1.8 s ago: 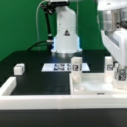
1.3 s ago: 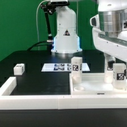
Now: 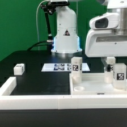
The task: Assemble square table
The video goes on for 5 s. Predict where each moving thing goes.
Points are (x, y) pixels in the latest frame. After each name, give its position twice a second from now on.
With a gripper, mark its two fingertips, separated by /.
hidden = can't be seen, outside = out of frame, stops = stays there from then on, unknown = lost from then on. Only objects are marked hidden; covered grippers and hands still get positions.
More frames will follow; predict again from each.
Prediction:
gripper: (110, 71)/outside (114, 72)/outside (116, 72)/(126, 72) (115, 71)/(125, 73) (115, 71)/(123, 74) (117, 70)/(121, 74) (115, 69)/(125, 76) (113, 71)/outside (112, 72)/outside (113, 73)/outside (115, 73)/(126, 73)

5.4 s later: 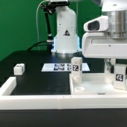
gripper: (115, 73)/(126, 74) (116, 73)/(124, 75) (117, 72)/(121, 76) (116, 70)/(125, 77) (113, 72)/outside (110, 74)/outside (109, 75)/outside (115, 75)/(126, 75) (115, 74)/(125, 76) (116, 74)/(122, 77) (117, 73)/(120, 77)

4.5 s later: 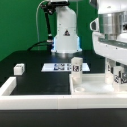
gripper: (116, 74)/(122, 77) (117, 73)/(120, 77) (113, 72)/(125, 78) (112, 74)/outside (112, 75)/outside (110, 76)/outside (116, 76)/(126, 75) (116, 75)/(126, 76) (117, 75)/(125, 77) (117, 74)/(122, 78) (114, 73)/outside

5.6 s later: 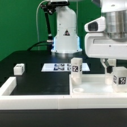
white tagged table leg: (120, 80) (120, 80) (120, 80) (119, 80) (115, 80) stops
white square tabletop: (98, 86) (98, 86) (98, 86) (97, 86) (95, 85) stops
gripper: (111, 73)/outside (108, 75)/outside (111, 75)/outside (114, 75)/(125, 74) (110, 74)/(121, 75) (102, 69)/(125, 72) (88, 58)/(112, 57) (69, 56)/(92, 55) (68, 57)/(92, 56) (40, 59)/(61, 59) (22, 61)/(42, 61)

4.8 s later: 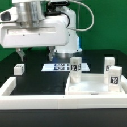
gripper: (26, 61)/(46, 60) (21, 61)/(40, 61) (14, 61)/(32, 62) (8, 60)/(25, 61) (9, 63)/(26, 63) (9, 65)/(26, 64) (9, 67)/(25, 66) (12, 70)/(28, 68) (8, 70)/(24, 69) (10, 70)/(25, 69) (15, 70)/(22, 70)

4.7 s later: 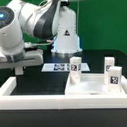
white tagged table leg: (19, 69) (20, 68) (23, 63) (26, 59) (32, 57) (36, 56) (38, 55) (40, 54) (48, 57) (56, 58) (61, 60)
gripper: (15, 70)/(22, 70) (15, 70)/(22, 70) (19, 64)/(27, 63) (20, 61)/(28, 60) (27, 59)/(35, 57) (26, 56)/(35, 56) (21, 54)/(30, 55) (37, 51)/(47, 51) (38, 52)/(47, 52) (49, 54)/(59, 54) (55, 55)/(65, 55)

